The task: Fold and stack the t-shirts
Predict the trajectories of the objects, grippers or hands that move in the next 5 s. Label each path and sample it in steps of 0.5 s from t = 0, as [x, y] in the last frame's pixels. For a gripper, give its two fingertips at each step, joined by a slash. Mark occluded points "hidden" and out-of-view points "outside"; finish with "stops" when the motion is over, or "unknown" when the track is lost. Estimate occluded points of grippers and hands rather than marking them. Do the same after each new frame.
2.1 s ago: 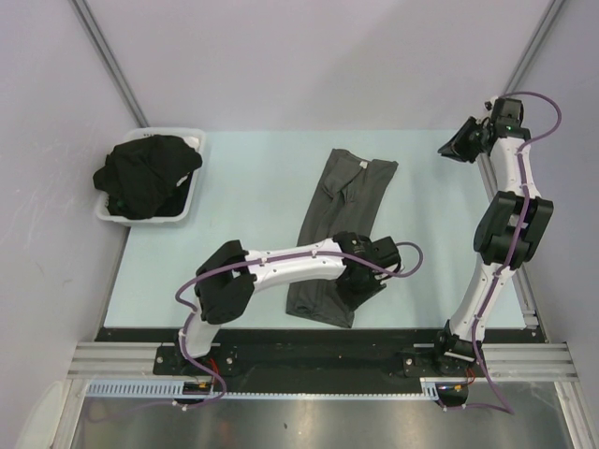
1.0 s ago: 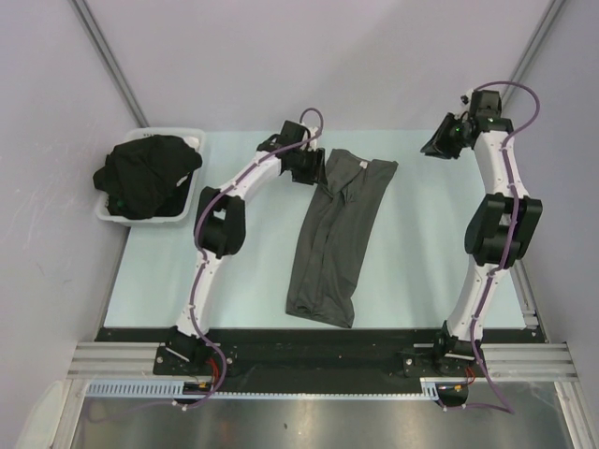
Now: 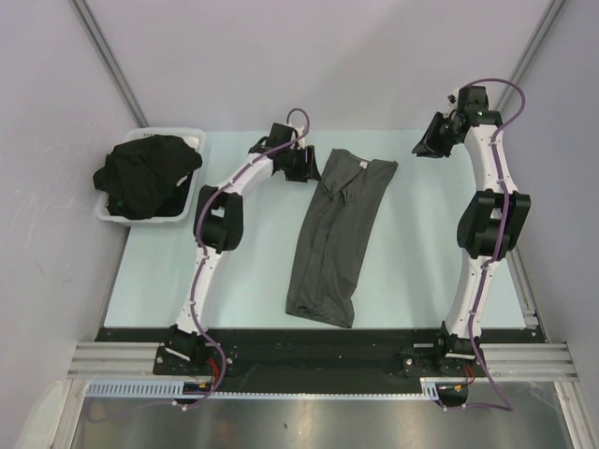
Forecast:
dark grey t-shirt: [338, 236] [338, 236] [338, 236] [329, 229] [324, 225] stops
robot's left gripper: [308, 181]/[321, 180] [319, 185]/[331, 184] [331, 191]/[331, 191] [314, 183]/[314, 183] [301, 178]/[303, 178] [288, 180]/[296, 178] [276, 192]/[285, 190] [290, 226]/[302, 227] [273, 254]/[291, 253] [267, 272]/[285, 271] [261, 280]/[280, 279]
robot's right gripper: [413, 152]/[416, 154] [410, 151]/[414, 153] [412, 151]/[416, 153] [412, 151]/[415, 153] [402, 154]/[406, 156] [392, 154]/[395, 157] [360, 166]/[364, 168] [374, 203]/[387, 204] [390, 216]/[423, 224] [366, 246]/[394, 256] [346, 282]/[374, 289]

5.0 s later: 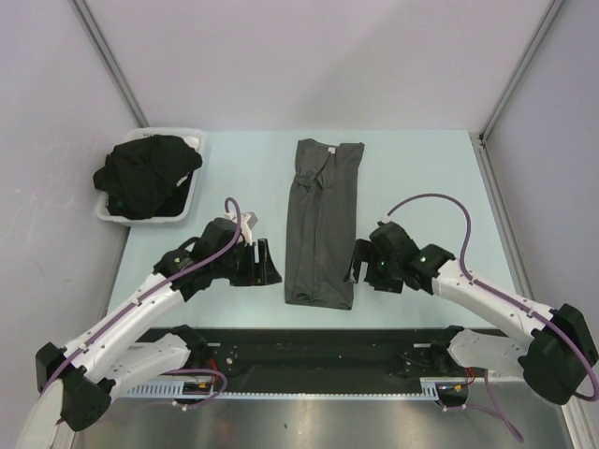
robot's left gripper: [261, 279]/[280, 278] [255, 285]/[275, 285] [254, 286]/[274, 286] [254, 286]/[274, 286] [254, 286]/[274, 286] [254, 286]/[274, 286] [259, 297]/[279, 297] [268, 301]/[286, 300] [273, 303]/[292, 302] [287, 297]/[304, 297] [293, 299]/[304, 299]
robot's right gripper: [346, 280]/[374, 287] [348, 294]/[374, 303] [340, 297]/[363, 304] [335, 298]/[352, 304] [338, 302]/[350, 306] [336, 305]/[340, 306] [340, 306]/[342, 307] stops

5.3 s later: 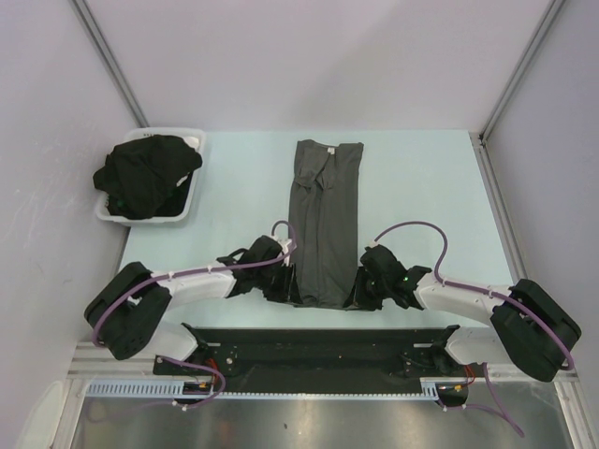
dark grey t-shirt: [324, 224] [325, 224] [326, 216] [326, 206] [325, 201] [325, 195] stops
robot's left gripper: [296, 302]/[302, 302] [300, 303]/[300, 303] [301, 284]/[301, 284] [302, 265]/[302, 265] [299, 236]/[299, 236] [297, 213]/[297, 213] [296, 201]/[296, 201] [294, 198]/[294, 198] [300, 191]/[300, 191] [291, 191]/[299, 190] [279, 187]/[288, 186]
robot's right gripper: [345, 307]/[347, 307] [348, 304]/[350, 304] [352, 289]/[354, 290] [351, 258]/[353, 259] [350, 231]/[352, 232] [348, 209]/[349, 210] [345, 192]/[346, 192] [345, 194]/[345, 194] [349, 193]/[351, 194] [343, 185]/[364, 192] [351, 175]/[366, 175]

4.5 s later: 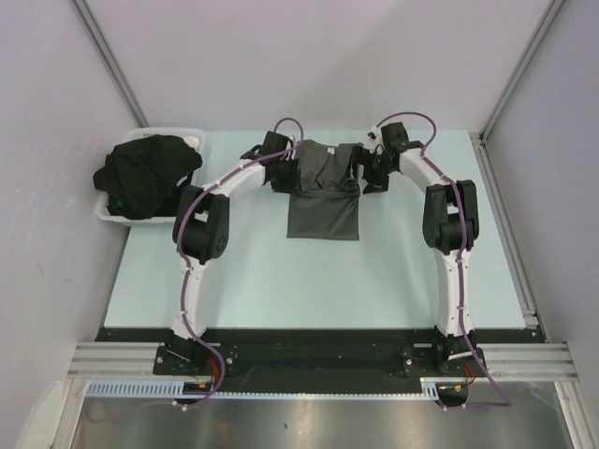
robot's left gripper: [292, 191]/[300, 191] [280, 186]/[290, 186] [268, 202]/[278, 202] [266, 207]/[275, 207] [265, 208]/[274, 209] [264, 209]/[274, 210] [263, 217]/[273, 218] [262, 217]/[272, 217] [262, 216]/[272, 216] [262, 217]/[272, 217] [275, 229]/[287, 227]
robot's right gripper: [342, 185]/[363, 192] [349, 175]/[373, 176] [356, 203]/[356, 203] [343, 207]/[343, 207] [339, 191]/[339, 191] [346, 182]/[346, 182] [340, 188]/[340, 188] [336, 198]/[336, 198] [334, 188]/[334, 188] [344, 179]/[344, 179] [356, 186]/[356, 186]

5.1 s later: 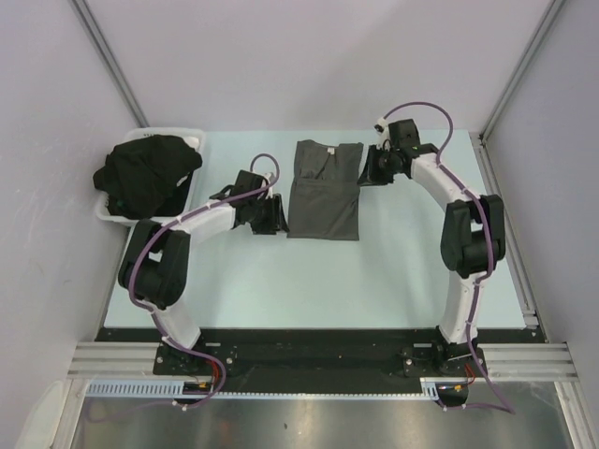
robot's left gripper: [276, 232]/[288, 230] [280, 236]/[291, 234] [286, 233]/[295, 232] [291, 234]/[297, 234] [295, 235]/[295, 235] [293, 237]/[293, 237] [288, 240]/[288, 240] stops
robot's right gripper: [359, 184]/[361, 184] [373, 184]/[377, 184] [379, 184]/[381, 185] [383, 184]/[385, 185] [380, 194]/[385, 195] [358, 215]/[365, 216] [356, 233]/[364, 235] [354, 245]/[362, 247] [352, 249]/[361, 251] [350, 250]/[359, 253] [348, 248]/[355, 250]

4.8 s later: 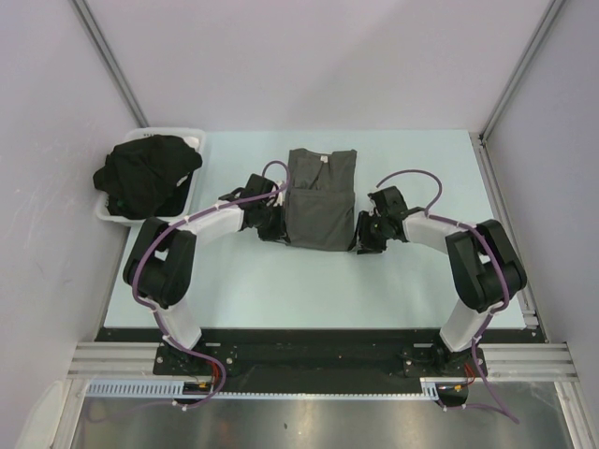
dark grey t-shirt: [320, 200] [320, 201] [317, 204] [313, 220] [312, 230] [313, 217] [312, 214] [312, 208] stops
robot's left gripper: [290, 242]/[290, 242] [289, 242]/[289, 242] [288, 243]/[288, 243] [288, 266]/[288, 266] [283, 269]/[283, 269] [288, 227]/[288, 227] [281, 208]/[281, 208] [282, 187]/[282, 187] [277, 190]/[277, 190] stops
robot's right gripper: [349, 250]/[357, 252] [349, 248]/[351, 249] [350, 250]/[350, 250] [349, 268]/[349, 268] [353, 269]/[353, 269] [351, 220]/[351, 220] [346, 191]/[346, 191] [346, 181]/[346, 181] [340, 177]/[340, 177] stops

